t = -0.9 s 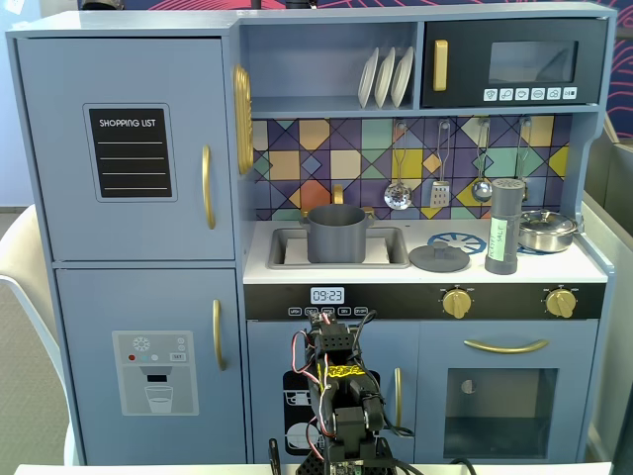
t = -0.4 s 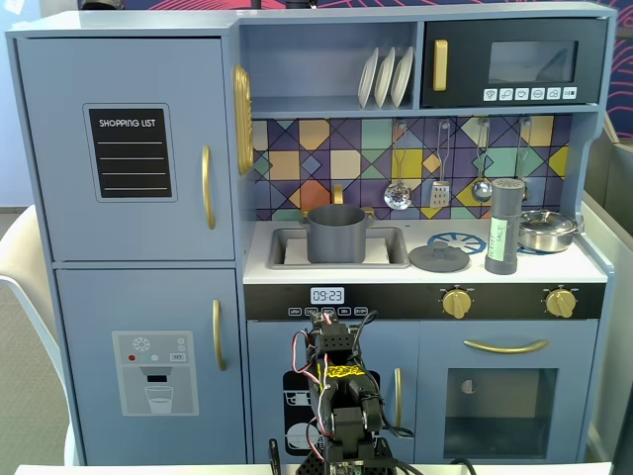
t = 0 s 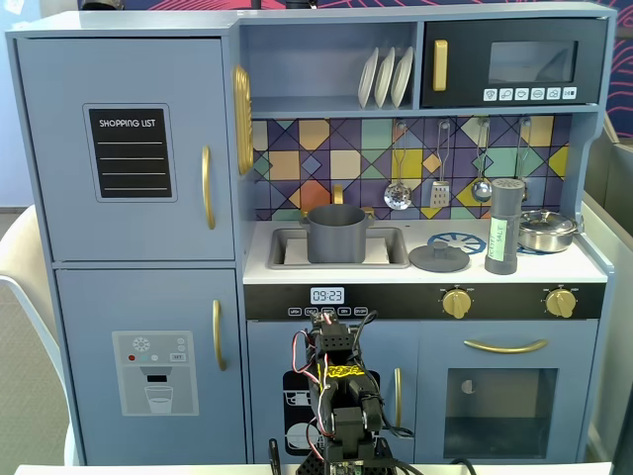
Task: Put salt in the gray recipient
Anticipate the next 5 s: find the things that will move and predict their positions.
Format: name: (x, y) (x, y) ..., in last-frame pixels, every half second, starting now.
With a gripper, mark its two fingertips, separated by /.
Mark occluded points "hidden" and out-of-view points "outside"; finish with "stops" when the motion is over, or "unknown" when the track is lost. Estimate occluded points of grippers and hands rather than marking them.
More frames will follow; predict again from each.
gray salt shaker: (504, 227) (504, 227) (504, 227) (504, 227) (504, 227) (508, 224) (468, 180) (383, 157) (335, 159) (326, 163) (317, 167)
black robot gripper: (329, 332)/(325, 332) (346, 328)/(341, 328) (428, 284)/(407, 283) (509, 241)/(473, 239) (532, 225)/(491, 223) (532, 218)/(495, 217) (483, 187)/(456, 170) (382, 170)/(383, 146) (325, 171)/(344, 147) (315, 174)/(337, 151) (306, 177)/(331, 155)

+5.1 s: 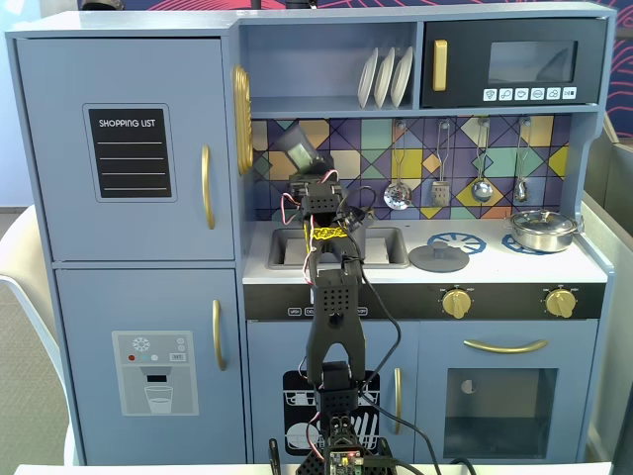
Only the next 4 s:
gray salt shaker: (315, 168) (318, 161) (318, 158) (431, 165) (487, 188) (504, 222) stops
black robot gripper: (304, 177)/(329, 155) (305, 169)/(331, 150) (312, 172)/(328, 145) (445, 167)/(425, 159) (509, 183)/(474, 182) (525, 215)/(491, 213) (527, 219)/(491, 217) (523, 242)/(498, 237) (348, 277)/(342, 277)

